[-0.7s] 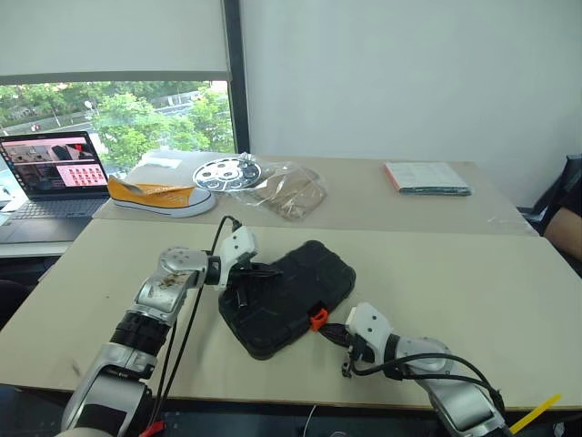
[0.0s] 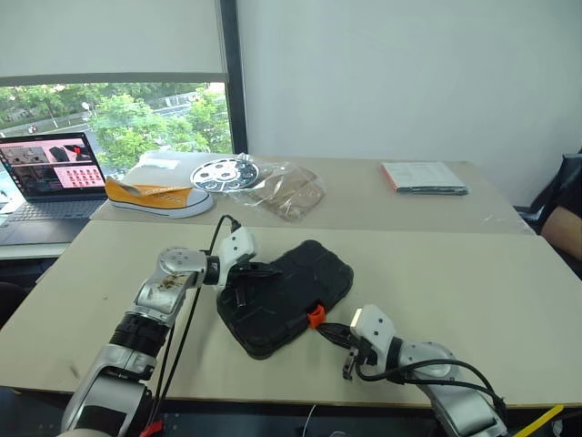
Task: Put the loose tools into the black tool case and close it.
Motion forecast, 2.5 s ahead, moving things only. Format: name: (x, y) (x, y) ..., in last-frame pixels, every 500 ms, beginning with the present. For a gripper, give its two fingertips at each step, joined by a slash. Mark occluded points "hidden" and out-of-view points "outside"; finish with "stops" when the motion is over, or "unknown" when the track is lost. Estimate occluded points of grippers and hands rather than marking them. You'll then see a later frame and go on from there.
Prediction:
right gripper: (316, 330)/(317, 326) (316, 330)/(317, 327) (322, 326)/(324, 323) (313, 325)/(315, 322) (304, 326)/(306, 322) (300, 326)/(302, 322)

